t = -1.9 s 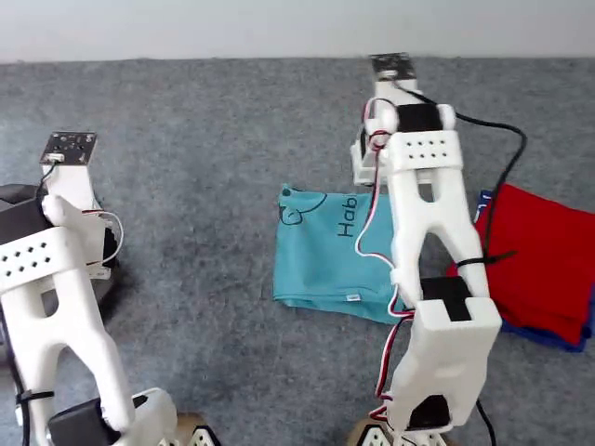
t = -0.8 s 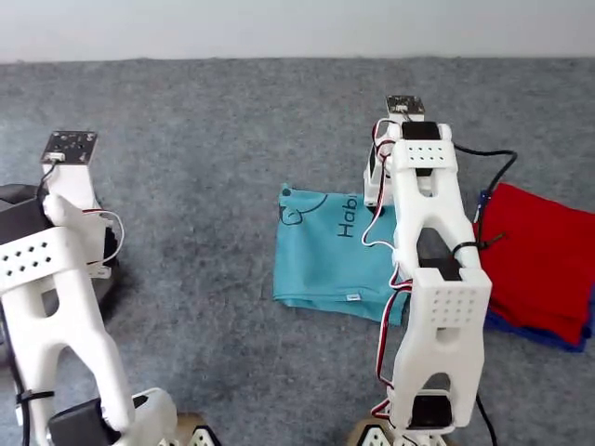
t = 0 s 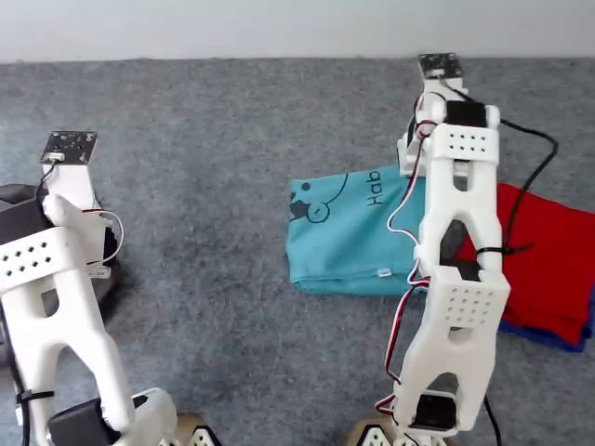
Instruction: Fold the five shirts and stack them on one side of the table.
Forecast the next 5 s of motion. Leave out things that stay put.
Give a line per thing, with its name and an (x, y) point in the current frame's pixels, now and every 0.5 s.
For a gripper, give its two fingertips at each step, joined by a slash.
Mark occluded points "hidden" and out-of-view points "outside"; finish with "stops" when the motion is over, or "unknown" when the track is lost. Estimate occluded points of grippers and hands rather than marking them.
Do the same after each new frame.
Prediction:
teal printed shirt: (361, 232) (359, 236) (359, 236) (355, 238) (352, 238) (352, 238) (352, 238) (350, 238) (350, 239) (362, 238) (364, 238)
right gripper: (416, 182)/(430, 181) (397, 193)/(410, 190) (331, 224)/(343, 219) (304, 274)/(314, 268) (308, 254)/(319, 248) (347, 227)/(361, 223) (378, 226)/(392, 224) (376, 237)/(389, 235) (377, 245)/(390, 243) (394, 242)/(406, 239) (395, 242)/(408, 241)

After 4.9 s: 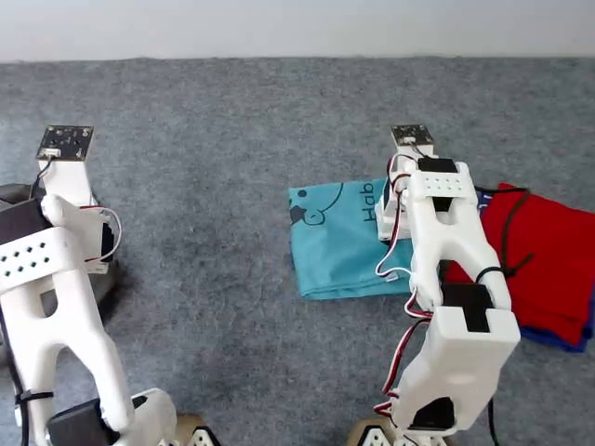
teal printed shirt: (364, 238) (364, 238) (352, 261) (351, 250) (346, 231) (346, 231) (346, 231) (347, 231) (354, 229) (382, 220) (446, 211)
right gripper: (395, 242)/(408, 241) (392, 244)/(405, 242) (380, 276)/(392, 266) (395, 248)/(400, 234) (378, 220)/(392, 203) (366, 221)/(392, 215) (354, 221)/(391, 226) (346, 222)/(388, 236) (358, 225)/(377, 233) (390, 208)/(402, 211) (456, 196)/(468, 199)

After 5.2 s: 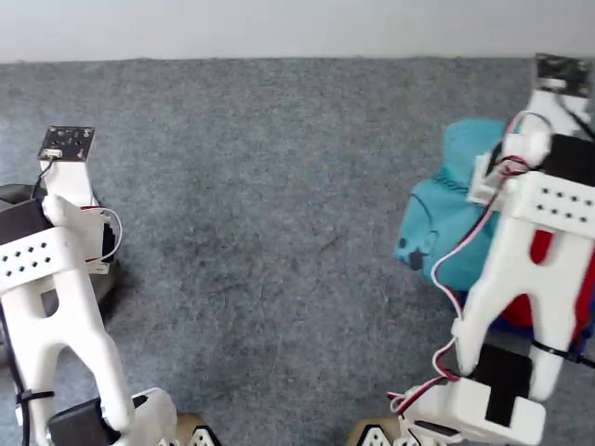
teal printed shirt: (481, 209) (519, 240) (527, 256) stops
left gripper: (99, 249)/(88, 251) (99, 249)/(88, 251) (99, 249)/(88, 251) (97, 248)/(84, 250) (89, 247)/(74, 249) (85, 279)/(58, 277) (80, 303)/(46, 298) (70, 282)/(52, 279) (70, 201)/(58, 202) (116, 169)/(91, 165) (131, 245)/(83, 236)
right gripper: (490, 195)/(503, 199) (546, 224)/(560, 231) (575, 238)/(590, 250) (587, 242)/(593, 256) (593, 256)/(593, 269) (555, 276)/(567, 289) (521, 295)/(542, 306) (517, 303)/(536, 313) stops

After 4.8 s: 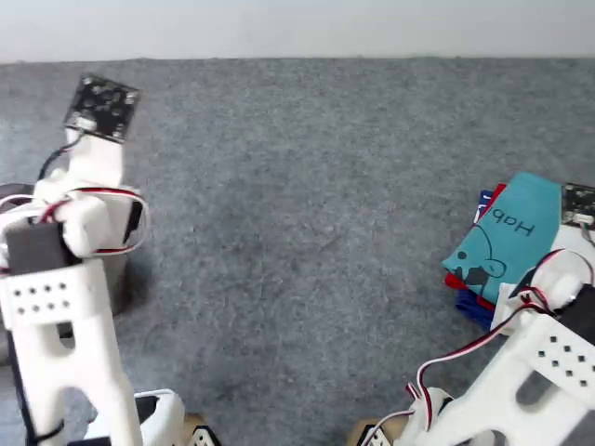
dark grey shirt: (51, 258) (54, 260) (48, 252) (42, 243) (65, 255) (82, 265) (82, 265) (82, 265) (82, 265) (82, 261) (82, 256)
left gripper: (128, 231)/(86, 219) (136, 267)/(79, 262) (112, 235)/(73, 233) (88, 203)/(67, 204) (34, 124)/(26, 128) (38, 148)/(20, 149) (76, 252)/(42, 243) (80, 328)/(35, 314) (83, 353)/(51, 345) (82, 336)/(61, 331) (80, 310)/(68, 308)
right gripper: (517, 303)/(536, 313) (517, 303)/(536, 313) (517, 303)/(536, 313) (517, 303)/(536, 313) (517, 303)/(536, 313) (517, 303)/(536, 313) (517, 303)/(536, 313) (510, 311)/(530, 321) stops

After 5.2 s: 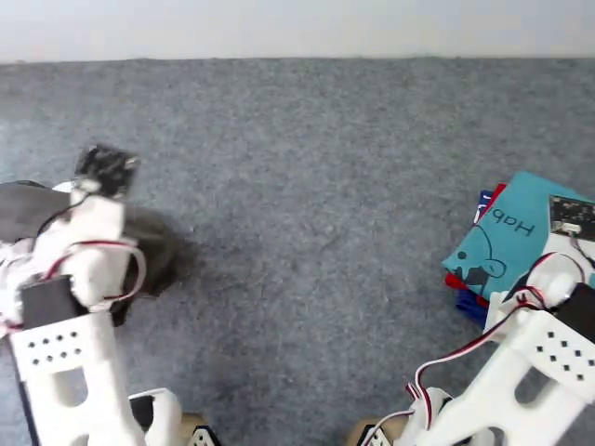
dark grey shirt: (87, 253) (139, 259) (190, 266) (209, 275) (221, 283) (221, 283) (222, 283) (228, 281) stops
white printed shirt: (45, 262) (57, 267) (69, 272) (75, 275) stops
left gripper: (102, 271)/(90, 268) (204, 276)/(194, 277) (306, 280)/(298, 287) (213, 255)/(198, 259) (96, 229)/(72, 230) (77, 254)/(42, 260) (77, 253)/(42, 259) (77, 254)/(42, 260) (79, 258)/(44, 264) stops
right gripper: (509, 313)/(528, 322) (502, 313)/(522, 322) (495, 313)/(517, 321) (428, 313)/(449, 310) (352, 313)/(373, 299) (301, 317)/(327, 299) (308, 310)/(320, 301) (352, 266)/(364, 258) (361, 257)/(385, 242) (352, 268)/(384, 246) (354, 275)/(375, 257)

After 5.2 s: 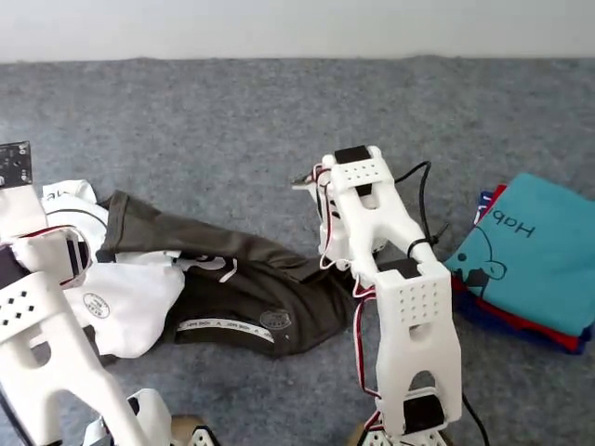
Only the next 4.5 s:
dark grey shirt: (230, 282) (238, 267) (252, 255) (270, 265) (266, 276) (265, 281) (265, 281) (265, 280) (266, 269) (267, 255)
left gripper: (80, 259)/(45, 265) (87, 271)/(55, 277) (84, 287)/(58, 294) (35, 306)/(24, 313) (41, 308)/(26, 311) (182, 263)/(136, 240) (219, 282)/(171, 258) (211, 281)/(186, 267) (186, 247)/(177, 242) (171, 217)/(162, 213)
right gripper: (354, 278)/(372, 261) (377, 235)/(389, 223) (410, 190)/(419, 182) (446, 186)/(454, 178) (423, 214)/(432, 206) (415, 234)/(424, 225) (415, 232)/(424, 224) (415, 232)/(424, 224) (424, 230)/(434, 221) (439, 226)/(448, 217)

